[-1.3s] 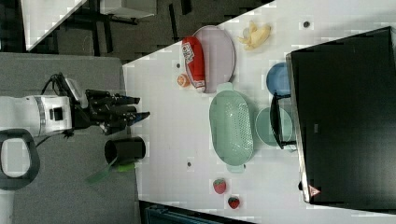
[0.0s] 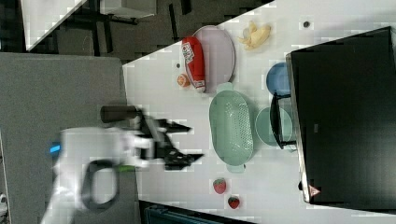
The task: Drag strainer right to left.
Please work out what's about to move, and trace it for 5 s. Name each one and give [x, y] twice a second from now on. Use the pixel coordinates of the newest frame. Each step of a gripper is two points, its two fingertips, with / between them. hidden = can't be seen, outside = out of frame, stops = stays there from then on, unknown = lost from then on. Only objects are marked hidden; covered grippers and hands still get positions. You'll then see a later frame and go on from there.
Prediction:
green oval strainer: [231, 127] [231, 127] [231, 127] [228, 127] [225, 127] [211, 131] [198, 135] [189, 132] [179, 131] [165, 134] [163, 134]
robot gripper: [192, 129]/[204, 155] [210, 124]/[220, 149] [229, 119]/[235, 143] [228, 119]/[233, 142] [222, 121]/[226, 143] [207, 125]/[211, 147] [197, 130]/[201, 151] [189, 125]/[191, 146] [178, 122]/[180, 144] [162, 124]/[165, 147] [149, 126]/[152, 149]

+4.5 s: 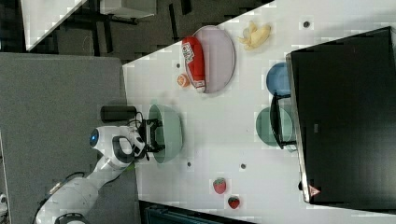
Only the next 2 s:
robot gripper: [163, 124]/[165, 147] [150, 126]/[152, 148] [137, 127]/[139, 150] [124, 122]/[132, 155] [110, 111]/[129, 162]

